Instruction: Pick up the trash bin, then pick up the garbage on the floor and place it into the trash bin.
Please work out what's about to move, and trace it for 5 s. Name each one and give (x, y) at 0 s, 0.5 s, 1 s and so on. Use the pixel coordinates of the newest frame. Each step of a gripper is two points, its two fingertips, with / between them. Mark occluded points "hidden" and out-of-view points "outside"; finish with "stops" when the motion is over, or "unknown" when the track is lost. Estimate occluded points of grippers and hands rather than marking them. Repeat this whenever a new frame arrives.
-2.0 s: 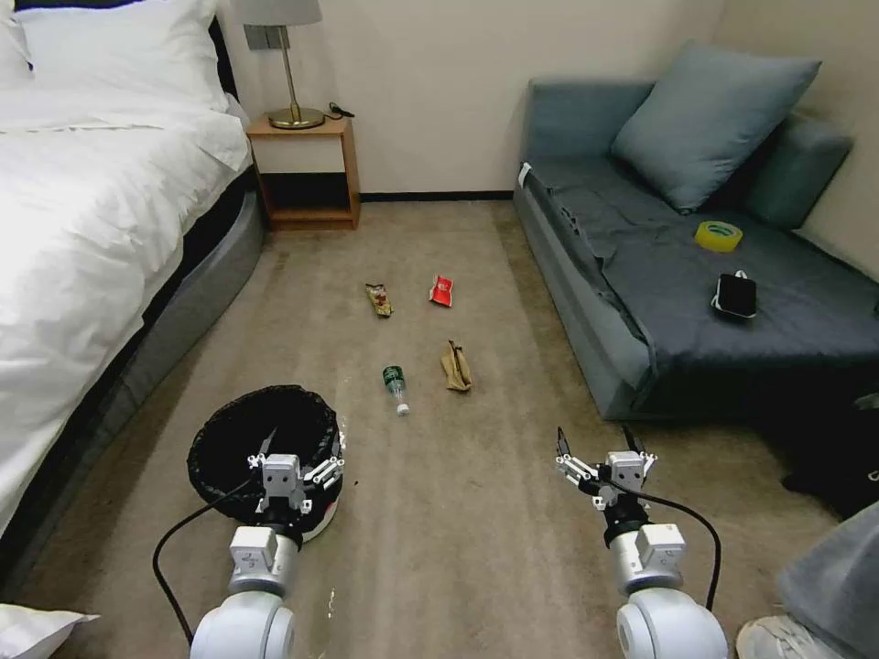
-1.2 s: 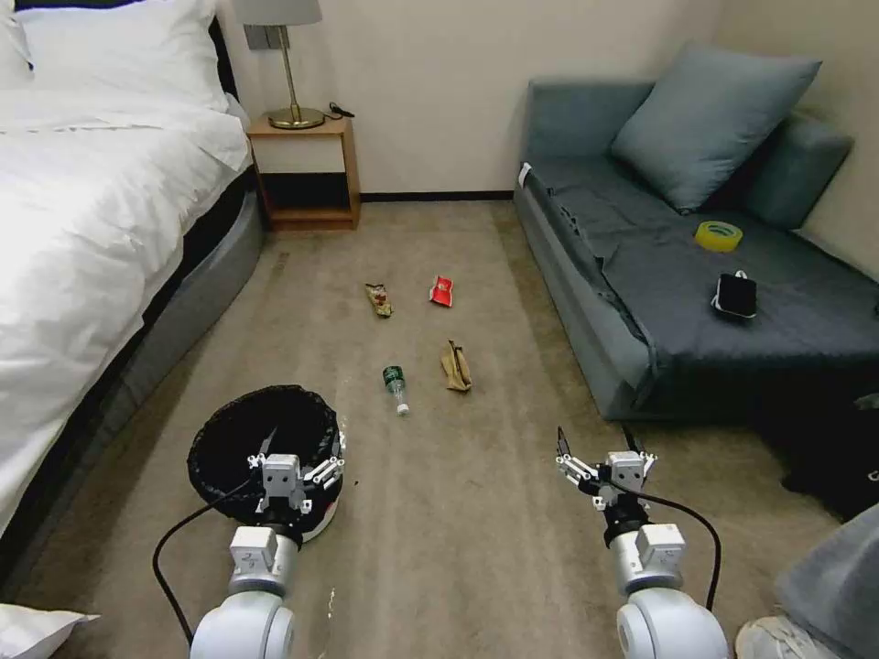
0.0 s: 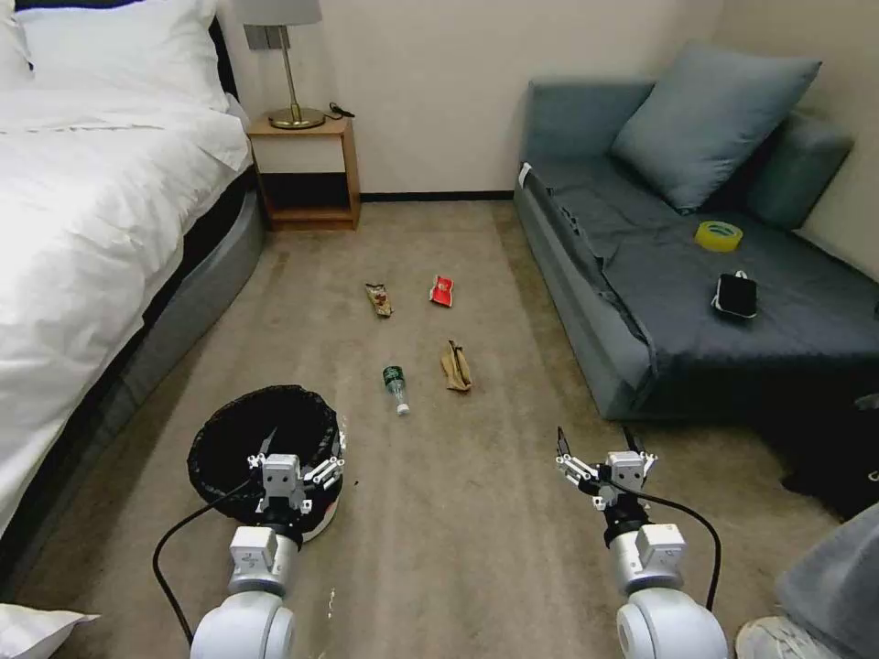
trash bin with black liner: (266, 464) (266, 464) (266, 464) (266, 464) (266, 464) (266, 464) (265, 465) (260, 463) (244, 464) (224, 470) (213, 465)
brown paper bag: (456, 368) (456, 368) (456, 368) (456, 368) (456, 368) (456, 368) (456, 368) (456, 368) (456, 368) (457, 373) (459, 386)
plastic bottle with green label: (396, 387) (396, 387) (396, 387) (396, 387) (396, 387) (396, 387) (396, 387) (396, 387) (396, 387) (396, 393) (396, 406)
robot's left gripper: (276, 435)/(339, 437) (265, 429)/(329, 429) (197, 412)/(270, 401) (161, 461)/(224, 436) (166, 453)/(224, 427) (176, 473)/(230, 445) (192, 481)/(227, 462) (206, 479)/(209, 477) (169, 459)/(171, 458) (144, 468)/(145, 467) (132, 466)/(134, 465)
robot's right gripper: (625, 431)/(562, 433) (640, 412)/(572, 410) (688, 388)/(610, 378) (684, 391)/(607, 381) (685, 392)/(609, 382) (679, 390)/(604, 380) (679, 388)/(604, 378) (677, 382)/(603, 373) (688, 361)/(613, 350) (676, 360)/(604, 352) (672, 362)/(599, 356)

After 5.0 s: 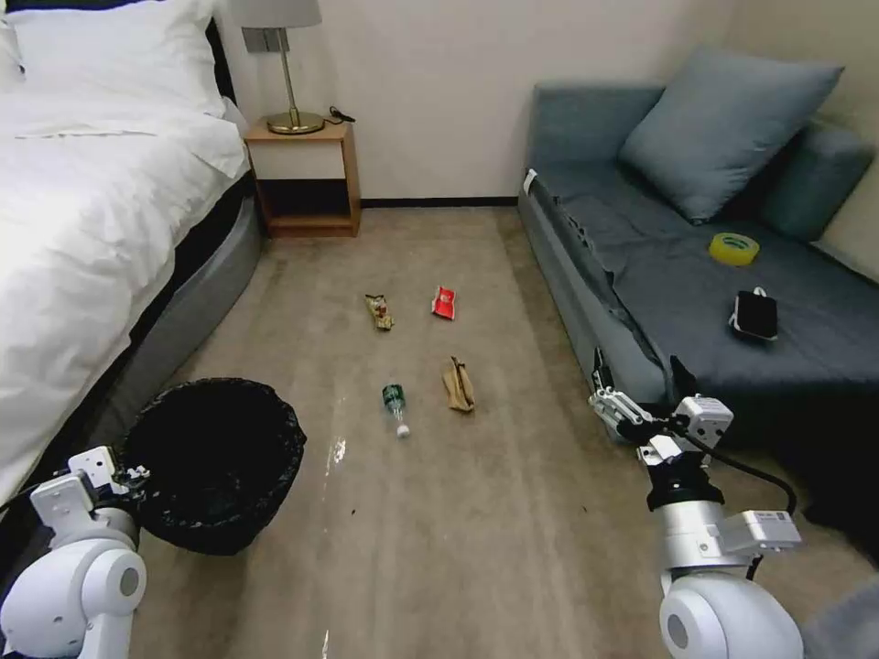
trash bin with black liner: (213, 465) (200, 461) (202, 456) (197, 461) (193, 467) (188, 472) (184, 475) (183, 478) (191, 478) (222, 477) (228, 475)
brown paper bag: (459, 386) (461, 442) (463, 504) (463, 502) (463, 500) (463, 498) (464, 500) (464, 497) (463, 474) (325, 417) (260, 430)
plastic bottle with green label: (396, 406) (389, 468) (382, 540) stops
crushed red paper cup: (444, 303) (444, 338) (441, 373) stops
gold snack wrapper: (379, 312) (372, 347) (363, 386) stops
robot's left gripper: (132, 466)/(134, 465) (121, 464)/(123, 464) (125, 462)/(127, 461) (120, 462)/(122, 461) (116, 470)/(118, 470) (108, 481)/(110, 480) (101, 485)/(102, 485) (103, 486)/(105, 485) (111, 484)/(112, 483) (155, 480)/(156, 480) (158, 480)/(160, 479)
robot's right gripper: (672, 362)/(599, 356) (666, 366)/(594, 361) (656, 361)/(584, 359) (534, 404)/(483, 400) (503, 464)/(458, 468) (503, 485)/(463, 497) (498, 497)/(467, 506) (484, 501)/(474, 504) (473, 484)/(473, 484) (320, 404)/(320, 404) (270, 445)/(270, 445)

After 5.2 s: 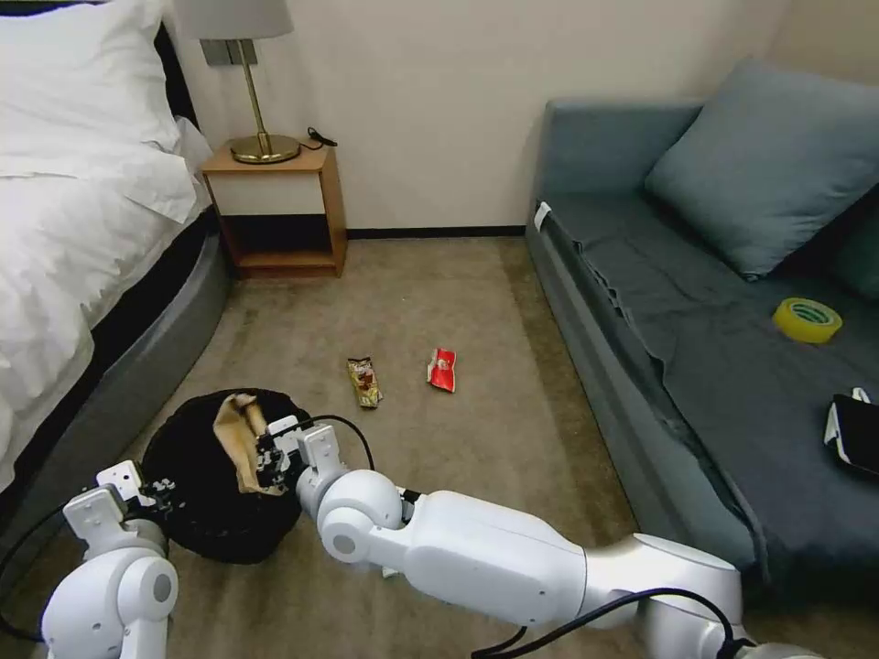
trash bin with black liner: (227, 475) (221, 472) (213, 473) (199, 475) (185, 477) (180, 482) (181, 483) (193, 482) (205, 481) (211, 479) (213, 476)
brown paper bag: (244, 443) (246, 473) (243, 491) (231, 493) (221, 495) (215, 500) (216, 501) (227, 500) (236, 500) hidden hidden
plastic bottle with green label: (382, 533) (382, 533) (382, 533) (382, 533) (382, 533) (382, 532) (377, 516) (347, 448) (312, 400) (255, 431) (215, 459)
robot's left gripper: (157, 480)/(159, 480) (157, 479)/(159, 478) (134, 478)/(136, 477) (117, 481)/(119, 480) (102, 492)/(104, 491) (97, 495)/(99, 494) (97, 497)/(99, 496) (101, 497)/(103, 496) (133, 491)/(135, 490) stops
robot's right gripper: (265, 448)/(260, 450) (290, 411)/(251, 427) (389, 400)/(341, 421) (405, 478)/(364, 505) (406, 501)/(367, 530) (406, 518)/(370, 548) (396, 528)/(380, 541) (384, 497)/(375, 503) (294, 385)/(280, 391) (235, 448)/(219, 458) (253, 445)/(202, 479)

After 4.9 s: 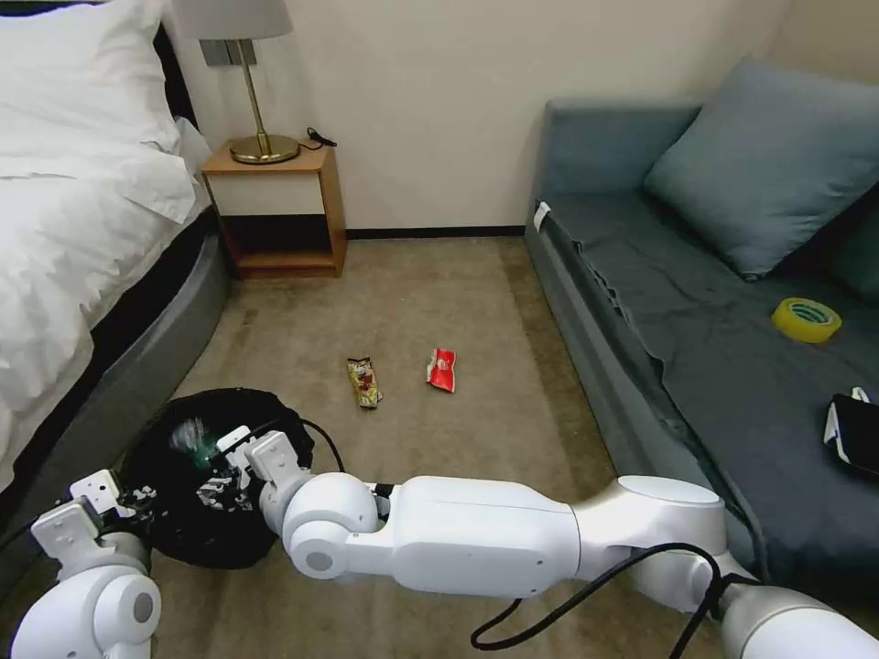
trash bin with black liner: (216, 476) (206, 476) (205, 475) (205, 473) (202, 472) (197, 471) (195, 468) (194, 467) (203, 471) (193, 478) (183, 483)
brown paper bag: hidden (225, 509) (221, 508) (221, 506) (219, 505) (214, 505) (211, 502) (211, 500) (220, 504) (209, 511) (199, 516)
plastic bottle with green label: (210, 456) (228, 467) (225, 467) (225, 465) (223, 464) (218, 462) (215, 460) (215, 460) (224, 465) (214, 471) (203, 475)
crushed red paper cup: (441, 371) (441, 371) (441, 371) (441, 371) (441, 378) (441, 403) (443, 449) (445, 484) stops
gold snack wrapper: (364, 383) (364, 383) (364, 383) (364, 383) (363, 391) (358, 418) (350, 466) (346, 503) stops
robot's left gripper: (138, 487)/(140, 486) (127, 487)/(129, 486) (125, 486)/(127, 485) (122, 484)/(124, 483) (121, 481)/(123, 480) (114, 482)/(115, 481) (112, 481)/(113, 480) (109, 480)/(111, 479) (124, 482)/(126, 481) (105, 492)/(106, 491) (99, 497)/(101, 496)
robot's right gripper: (248, 449)/(203, 479) (286, 323)/(217, 353) (549, 212)/(476, 229) (656, 329)/(573, 331) (630, 365)/(551, 367) (619, 362)/(542, 366) (613, 363)/(537, 368) (600, 363)/(527, 368) (542, 357)/(481, 358) (463, 394)/(415, 399) (466, 449)/(423, 459)

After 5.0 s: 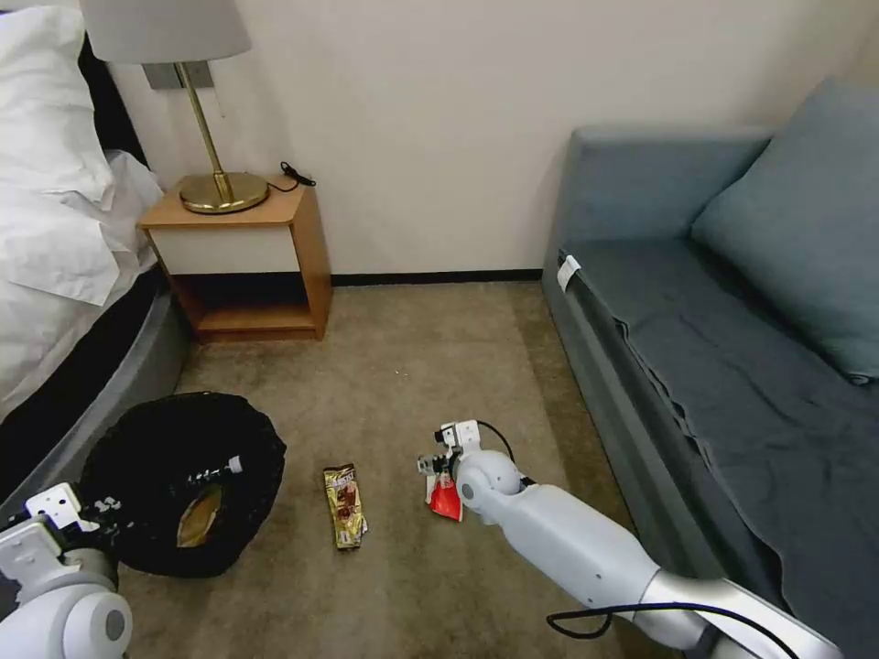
crushed red paper cup: (444, 487) (444, 487) (444, 487) (441, 489) (431, 457) (426, 408) (254, 393) (195, 474) (200, 506) (202, 501) (201, 498)
robot's left gripper: (99, 497)/(101, 496) (96, 499)/(98, 498) (89, 498)/(92, 497) (94, 498)/(96, 497) (92, 494)/(94, 493) (95, 495)/(97, 494) (106, 492)/(108, 491) (109, 491)/(111, 490) (109, 487)/(111, 486) stops
robot's right gripper: (466, 449)/(423, 459) (464, 471)/(423, 481) (462, 477)/(429, 487) (448, 485)/(437, 488) (434, 449)/(433, 449) (425, 397)/(425, 397) (256, 392)/(255, 392) (199, 458)/(191, 461) (230, 445)/(183, 464) (425, 249)/(358, 275) (636, 325)/(561, 329)

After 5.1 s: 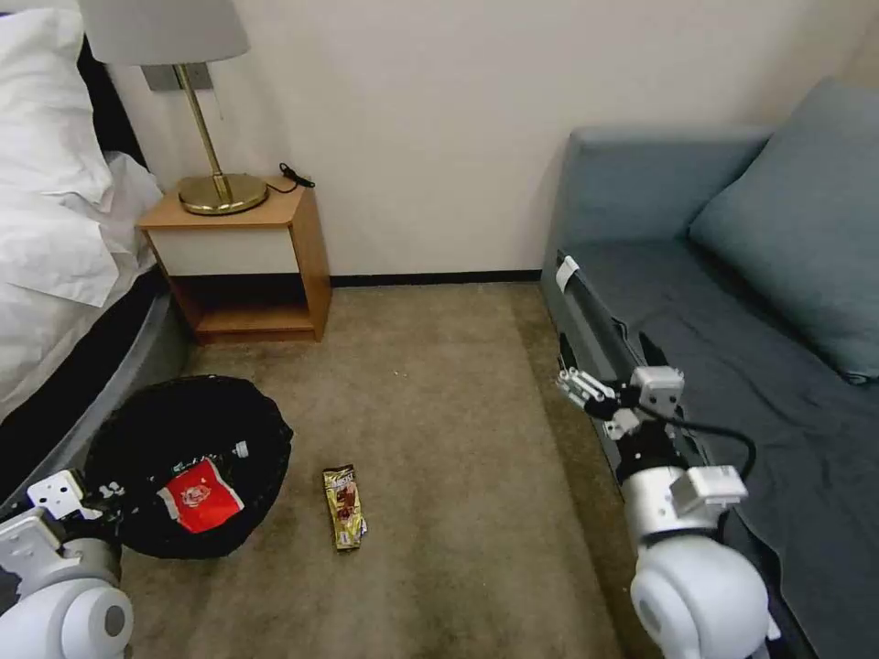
trash bin with black liner: (188, 467) (186, 466) (184, 466) (181, 465) (175, 471) (167, 478) (163, 481) stops
plastic bottle with green label: (209, 460) (207, 460) (205, 460) (203, 460) (197, 465) (189, 471) stops
crushed red paper cup: (200, 497) (198, 497) (196, 497) (194, 497) (188, 502) (181, 509) (178, 511) stops
gold snack wrapper: (345, 507) (342, 521) (340, 536) (338, 551) stops
robot's left gripper: (105, 480)/(107, 479) (102, 479)/(104, 478) (99, 479)/(101, 478) (95, 482)/(97, 480) (86, 490)/(88, 489) (76, 497)/(78, 496) (75, 498)/(77, 497) (71, 500)/(73, 498) stops
robot's right gripper: (642, 340)/(565, 341) (622, 352)/(548, 354) (593, 353)/(523, 356) (463, 336)/(411, 333) (390, 423)/(343, 439) (364, 493)/(321, 525) (356, 530)/(316, 568) (364, 537)/(327, 577) (372, 531)/(337, 570) (368, 534)/(334, 575) (364, 539)/(331, 581)

